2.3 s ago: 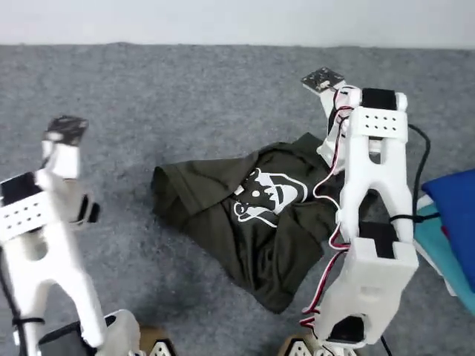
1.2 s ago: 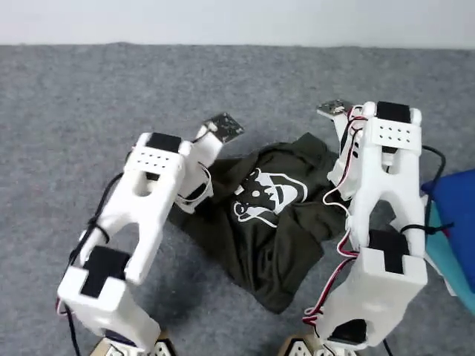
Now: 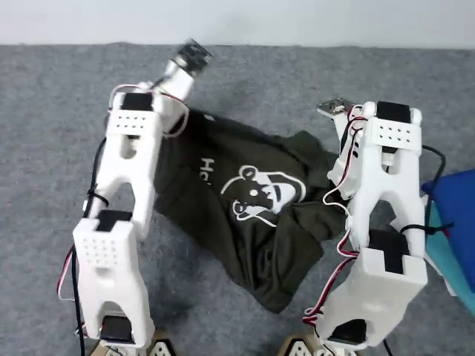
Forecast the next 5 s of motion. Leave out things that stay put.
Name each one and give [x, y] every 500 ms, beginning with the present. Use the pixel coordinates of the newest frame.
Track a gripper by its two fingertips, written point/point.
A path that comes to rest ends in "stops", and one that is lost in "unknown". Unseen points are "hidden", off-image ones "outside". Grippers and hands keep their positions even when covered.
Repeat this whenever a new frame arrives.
dark green printed T-shirt: [257, 197] [253, 194] [252, 194] [252, 194] [251, 195] [243, 196] [233, 198] [223, 199] [223, 199] [229, 198] [235, 197]
left gripper: [176, 119]/[180, 116] [158, 124]/[167, 116] [146, 165]/[164, 164] [139, 201]/[159, 207] [144, 213]/[155, 218] [136, 222]/[144, 225] [120, 233]/[130, 236] [103, 244]/[116, 247] [85, 246]/[99, 250] [73, 249]/[88, 254] [70, 254]/[85, 259]
right gripper: [352, 205]/[345, 202] [352, 205]/[345, 202] [352, 205]/[345, 202] [352, 205]/[345, 202] [352, 210]/[343, 208] [344, 211]/[332, 209] [331, 205]/[316, 204] [318, 199]/[301, 199] [305, 187]/[297, 186] [327, 167]/[321, 164] [353, 146]/[343, 145]

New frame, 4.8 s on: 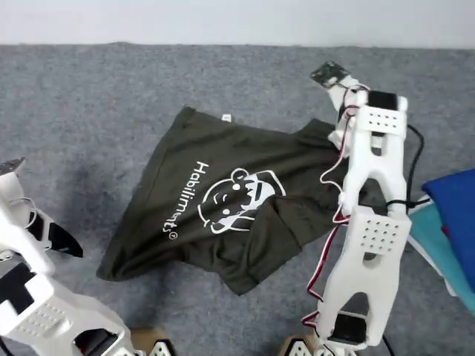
dark green printed T-shirt: [235, 197] [235, 197] [235, 197] [235, 197] [236, 199] [238, 204] [240, 208] [242, 212] stops
left gripper: [68, 251]/[83, 257] [73, 259]/[88, 263] [74, 260]/[89, 264] [74, 260]/[90, 265] [74, 260]/[90, 265] [74, 260]/[90, 265] [74, 260]/[90, 265] [74, 263]/[90, 268] [91, 271]/[108, 276] [116, 279]/[134, 283] [129, 279]/[143, 280]
right gripper: [353, 151]/[347, 148] [353, 139]/[336, 140] [309, 214]/[292, 213] [290, 235]/[275, 235] [285, 254]/[273, 253] [301, 267]/[292, 265] [317, 280]/[310, 278] [338, 295]/[332, 292] [350, 294]/[340, 293] [352, 282]/[339, 282] [352, 272]/[338, 272]

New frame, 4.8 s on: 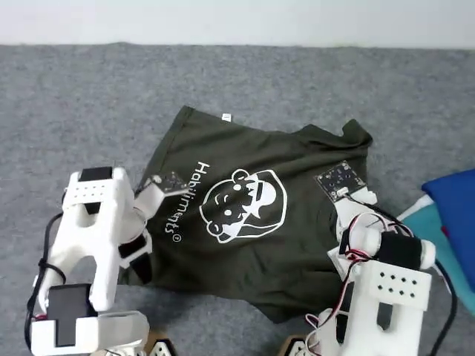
dark green printed T-shirt: [243, 214] [243, 214] [241, 217] [240, 219] [240, 219] [240, 219] [234, 216] [222, 210] [217, 208] [213, 207] [213, 207]
left gripper: [128, 281]/[148, 283] [130, 276]/[137, 275] [122, 293]/[128, 291] [109, 291]/[123, 293] [135, 220]/[151, 221] [169, 153]/[185, 152] [169, 154]/[181, 150] [139, 141]/[145, 137] [126, 124]/[137, 116] [109, 121]/[122, 114] [113, 197]/[130, 199]
right gripper: [352, 272]/[338, 272] [352, 272]/[338, 272] [352, 272]/[338, 272] [352, 272]/[338, 272] [352, 272]/[338, 272] [352, 272]/[338, 272] [352, 272]/[338, 272] [348, 275]/[335, 275] [331, 290]/[316, 290] [320, 302]/[304, 304] [322, 303]/[305, 306]

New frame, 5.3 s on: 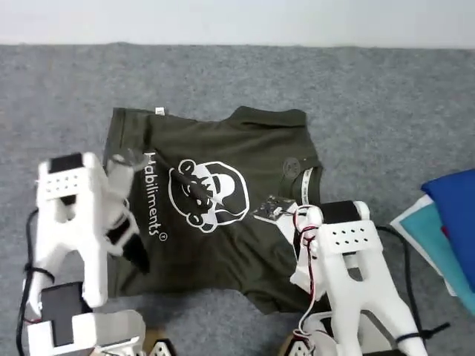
left gripper: [126, 266]/[146, 272] [131, 288]/[153, 297] [135, 283]/[156, 286] [137, 278]/[144, 279] [133, 264]/[139, 264] [120, 218]/[126, 217] [121, 230]/[127, 228] [118, 244]/[123, 243] [115, 248]/[121, 246] [110, 249]/[116, 247] [107, 250]/[113, 249]
right gripper: [323, 300]/[306, 303] [322, 304]/[305, 308] [318, 300]/[304, 303] [311, 290]/[305, 289] [312, 277]/[306, 276] [314, 259]/[308, 257] [323, 256]/[316, 254] [328, 284]/[316, 284] [303, 308]/[289, 313] [284, 305]/[268, 310] [274, 299]/[263, 301]

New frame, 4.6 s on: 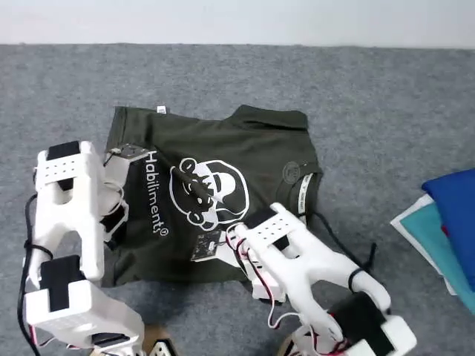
dark green printed T-shirt: [214, 202] [212, 202] [210, 201] [210, 199] [209, 196] [209, 195] [208, 193] [208, 190] [209, 188] [209, 186] [211, 172]
left gripper: [109, 249]/[115, 248] [106, 250]/[112, 249] [115, 256]/[122, 255] [130, 266]/[138, 265] [146, 275]/[155, 275] [143, 258]/[158, 262] [140, 249]/[158, 254] [146, 272]/[167, 278] [148, 269]/[161, 271] [150, 266]/[156, 264] [146, 224]/[152, 222]
right gripper: [281, 303]/[265, 308] [272, 298]/[263, 300] [272, 290]/[266, 290] [280, 279]/[274, 279] [287, 268]/[281, 268] [288, 264]/[282, 264] [287, 255]/[281, 255] [287, 245]/[281, 245] [291, 242]/[285, 241] [295, 238]/[289, 237] [293, 217]/[287, 216]

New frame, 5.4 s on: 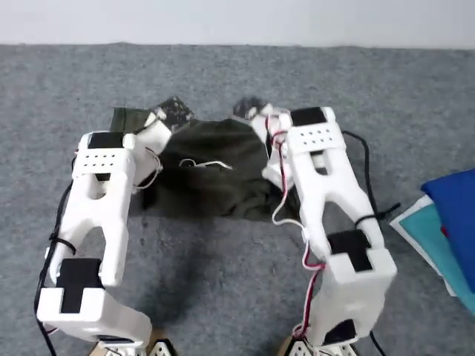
dark green printed T-shirt: [212, 165] [213, 151] [213, 148] [214, 146] [213, 146] [212, 148] [211, 149] [210, 150] [210, 149] [211, 145] [211, 145]
left gripper: [144, 192]/[150, 189] [145, 119]/[151, 115] [137, 109]/[143, 105] [129, 99]/[135, 95] [124, 113]/[133, 112] [122, 144]/[135, 146] [120, 175]/[137, 181] [126, 181]/[143, 186] [134, 176]/[147, 177] [135, 167]/[141, 165] [128, 161]/[134, 159]
right gripper: [285, 190]/[279, 188] [273, 136]/[267, 135] [278, 143]/[272, 141] [282, 149]/[276, 148] [284, 161]/[276, 163] [284, 177]/[273, 184] [284, 194]/[271, 205] [281, 195]/[265, 206] [266, 183]/[255, 188] [264, 175]/[255, 178] [270, 180]/[257, 186]

